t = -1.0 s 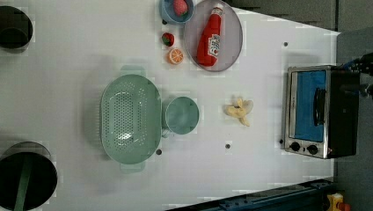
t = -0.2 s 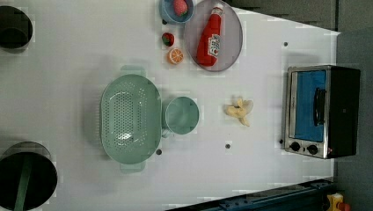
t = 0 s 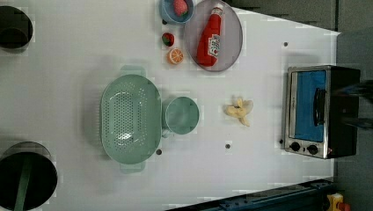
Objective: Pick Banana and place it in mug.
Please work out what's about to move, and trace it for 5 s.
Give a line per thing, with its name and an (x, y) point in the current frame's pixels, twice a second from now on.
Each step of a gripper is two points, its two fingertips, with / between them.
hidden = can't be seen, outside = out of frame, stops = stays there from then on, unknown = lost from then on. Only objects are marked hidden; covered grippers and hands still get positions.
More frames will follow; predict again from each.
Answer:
peeled toy banana: (239, 111) (239, 111) (239, 111) (239, 111) (238, 111) (252, 114) (313, 107) (300, 114) (244, 127) (204, 126) (195, 122)
black robot gripper: (333, 93)/(342, 121) (259, 113)/(273, 133) (247, 103)/(259, 122) (234, 108)/(245, 126) (230, 108)/(238, 118) (244, 112)/(252, 121) (305, 105)/(312, 120) (288, 112)/(299, 127) (234, 125)/(245, 138) (196, 124)/(205, 137) (190, 117)/(197, 130)

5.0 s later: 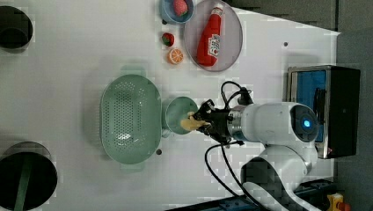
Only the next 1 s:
peeled toy banana: (194, 121) (184, 121) (182, 120)
black robot gripper: (190, 117)/(196, 129) (182, 114)/(195, 137) (200, 99)/(212, 126)

